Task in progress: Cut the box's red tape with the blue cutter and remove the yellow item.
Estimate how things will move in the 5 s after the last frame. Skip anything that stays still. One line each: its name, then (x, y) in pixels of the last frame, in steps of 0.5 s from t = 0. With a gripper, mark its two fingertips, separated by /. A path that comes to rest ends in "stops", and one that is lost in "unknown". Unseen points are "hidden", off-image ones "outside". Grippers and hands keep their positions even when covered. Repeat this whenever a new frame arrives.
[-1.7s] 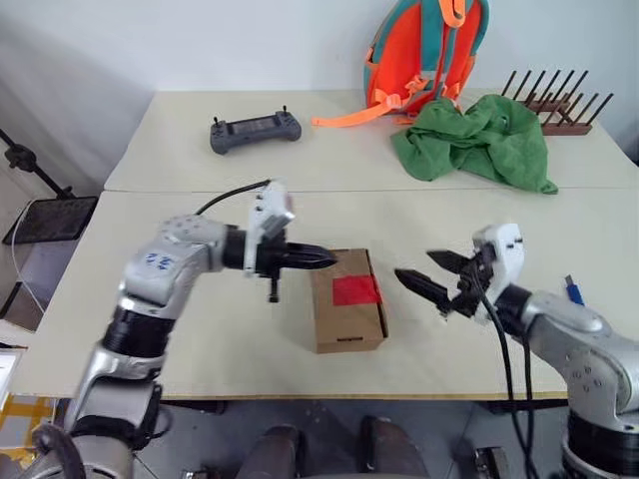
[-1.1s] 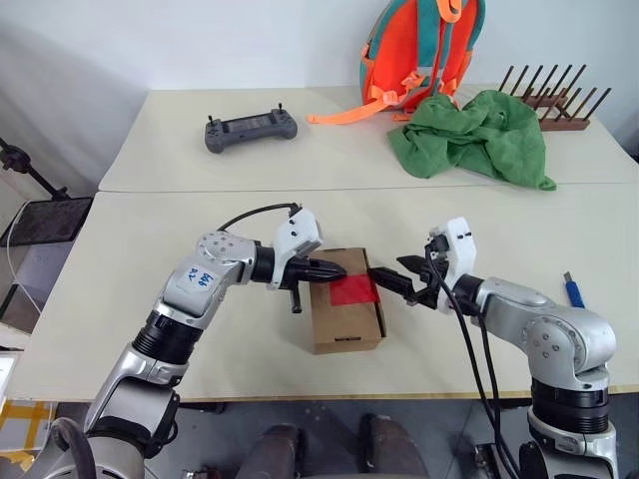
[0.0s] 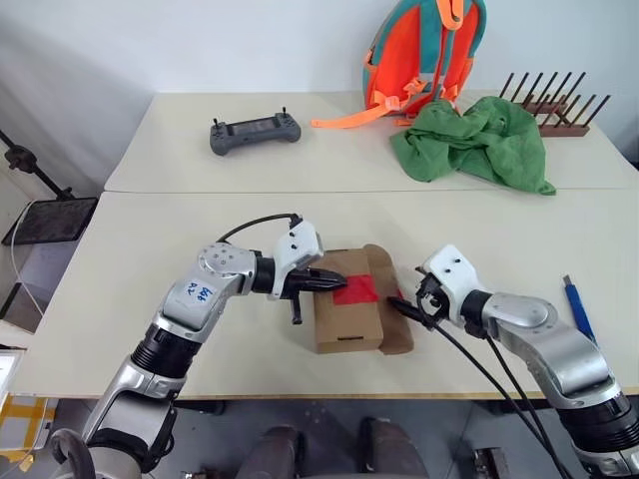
cardboard box with red tape: (360, 300) (358, 300) (355, 300) (358, 302) (375, 295) (425, 263) (407, 260) (404, 262) (403, 260) (407, 272) (403, 274)
left gripper: (348, 283)/(348, 280) (347, 284)/(347, 281) (343, 284)/(343, 281) (344, 288)/(344, 285) (355, 285)/(355, 282) (389, 260)/(389, 257) (363, 270)/(362, 267) (367, 275)/(366, 272) (393, 262)/(392, 259) (350, 270)/(349, 267) (331, 279)/(328, 272)
right gripper: (386, 297)/(399, 297) (383, 292)/(389, 291) (375, 291)/(377, 289) (371, 295)/(373, 293) (385, 290)/(388, 287) (435, 256)/(439, 252) (406, 249)/(411, 244) (400, 248)/(405, 244) (400, 246)/(405, 242) (438, 265)/(443, 261) (426, 273)/(432, 269)

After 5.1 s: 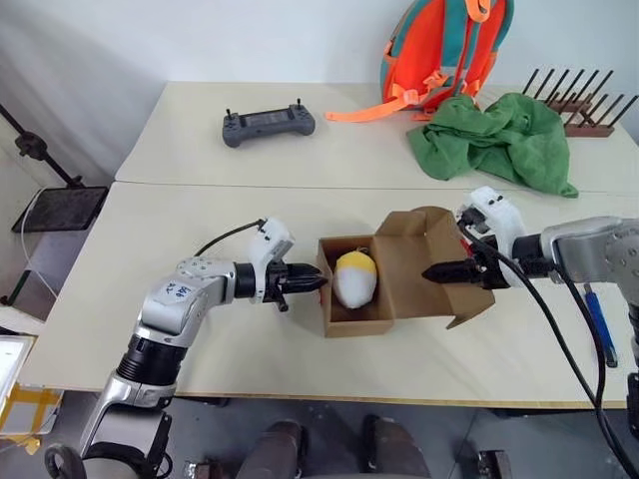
cardboard box with red tape: (402, 273) (415, 275) (427, 277) (433, 277) (427, 275) (394, 269) (372, 267) (367, 271) (367, 272) (384, 270) (398, 272)
yellow and white plush toy: (354, 279) hidden hidden hidden hidden hidden (319, 269) (316, 274) (315, 275) (350, 235) (322, 222)
left gripper: (329, 281)/(326, 273) (336, 266)/(333, 243) (343, 251)/(340, 213) (383, 257)/(376, 215) (445, 287)/(431, 256) (383, 274)/(381, 239) (348, 264)/(353, 225) (333, 269)/(337, 228) (313, 286)/(324, 250) (350, 241)/(355, 218) (327, 222)/(318, 207)
right gripper: (421, 274)/(427, 270) (465, 301)/(479, 275) (508, 327)/(531, 280) (528, 349)/(561, 292) (509, 357)/(550, 306) (499, 347)/(532, 293) (491, 337)/(519, 282) (492, 332)/(521, 278) (498, 348)/(523, 289) (497, 352)/(518, 289) (469, 343)/(488, 280)

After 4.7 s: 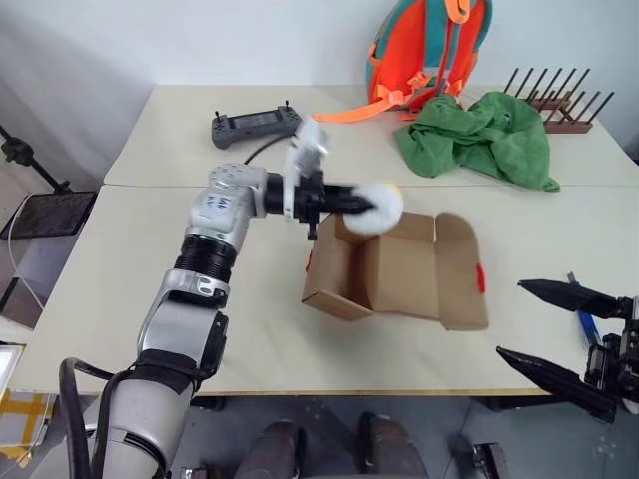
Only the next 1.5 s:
cardboard box with red tape: (395, 268) (399, 274) (402, 280) (402, 280)
yellow and white plush toy: (373, 208) (289, 232) (204, 256) (212, 261)
left gripper: (375, 207)/(373, 192) (295, 233)/(281, 217) (215, 259)/(189, 242) (174, 317)/(147, 283)
right gripper: (496, 348)/(517, 283) (450, 340)/(469, 277) (404, 332)/(421, 270) (449, 337)/(460, 274)

